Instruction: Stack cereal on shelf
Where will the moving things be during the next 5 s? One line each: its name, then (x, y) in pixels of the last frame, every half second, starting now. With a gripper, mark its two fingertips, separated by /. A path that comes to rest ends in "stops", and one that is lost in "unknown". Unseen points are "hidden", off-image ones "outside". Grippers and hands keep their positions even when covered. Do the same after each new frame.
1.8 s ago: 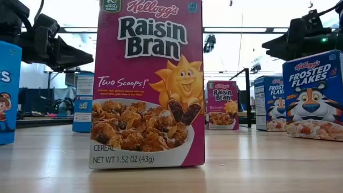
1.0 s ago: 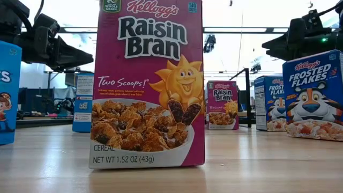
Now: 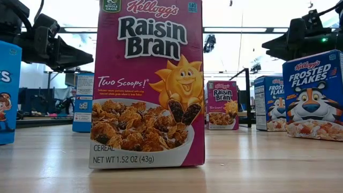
robot's left gripper: (93, 57)/(93, 54) (94, 56)/(93, 53) (88, 16)/(86, 6) (92, 19)/(90, 8) outside outside outside outside stops
robot's right gripper: (258, 57)/(262, 61) (258, 53)/(262, 62) (248, 26)/(247, 39) (214, 32)/(217, 41) (204, 47)/(207, 51) (217, 63)/(216, 66) (218, 66)/(216, 69) (216, 72)/(212, 74) (220, 75)/(217, 78) (223, 89)/(218, 91) (222, 89)/(219, 90)

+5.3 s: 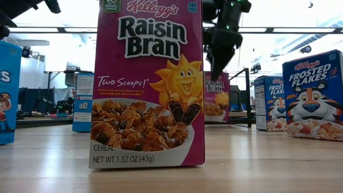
purple Raisin Bran cereal box: (215, 96) hidden hidden (207, 91) (209, 96) stops
robot's right gripper: (212, 77)/(210, 80) (182, 61)/(181, 62) (199, 75)/(197, 76) (207, 79)/(206, 80) (210, 87)/(209, 88) (210, 86)/(209, 87) (208, 68)/(208, 70) (198, 74)/(199, 74) (210, 92)/(210, 92) stops

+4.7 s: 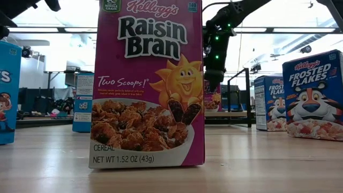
robot's left gripper: outside outside outside outside (158, 0)/outside (181, 21)/(184, 19) (193, 42)/(195, 40) (204, 61)/(205, 58) (206, 66)/(205, 65) (206, 67)/(207, 65) (206, 74)/(207, 72)
robot's right gripper: (212, 92)/(212, 92) (210, 93)/(210, 93) (199, 69)/(199, 69) (206, 43)/(206, 43) (212, 30)/(212, 30) (216, 33)/(216, 33) (219, 34)/(219, 34) (220, 36)/(220, 36) (222, 41)/(222, 41) (222, 41)/(222, 41) (224, 36)/(224, 36)

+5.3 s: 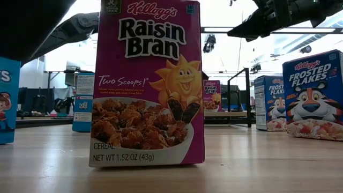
robot's left gripper: (206, 77)/(208, 75) (205, 82)/(208, 80) (206, 82)/(208, 79) (208, 81)/(210, 79) (208, 81)/(211, 78) (208, 80)/(211, 78) (204, 61)/(205, 56) (197, 27)/(195, 18) (169, 4)/outside outside outside
robot's right gripper: (227, 34)/(227, 34) (227, 33)/(227, 33) (227, 33)/(227, 33) (227, 33)/(227, 33) (227, 33)/(227, 33) (227, 33)/(227, 33) (225, 42)/(225, 42) (216, 50)/(216, 50) (205, 53)/(205, 53) (199, 66)/(199, 66) (204, 82)/(204, 82)

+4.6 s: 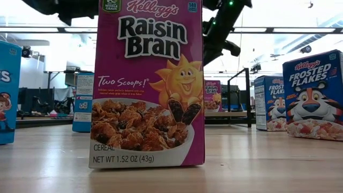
robot's right gripper: (201, 69)/(201, 69) (205, 85)/(205, 85) (208, 95)/(208, 95) (201, 89)/(201, 89) (201, 66)/(201, 66) (205, 68)/(206, 69) (206, 73)/(205, 74) (208, 81)/(207, 81) (210, 86)/(208, 86) stops

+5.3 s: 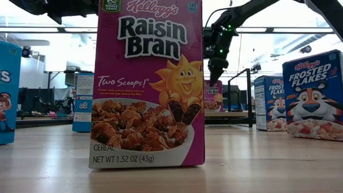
robot's left gripper: outside outside outside outside outside outside (133, 1)/outside (139, 10)/outside (121, 54)/(128, 43) (99, 64)/(115, 56) (91, 73)/(111, 67)
robot's right gripper: (211, 86)/(210, 86) (211, 86)/(210, 86) (206, 74)/(206, 74) (218, 82)/(218, 82) (220, 85)/(220, 85) (218, 85)/(218, 85) (206, 65)/(206, 65) (195, 52)/(195, 52) (199, 47)/(199, 47) (199, 44)/(199, 44) (198, 43)/(198, 43)

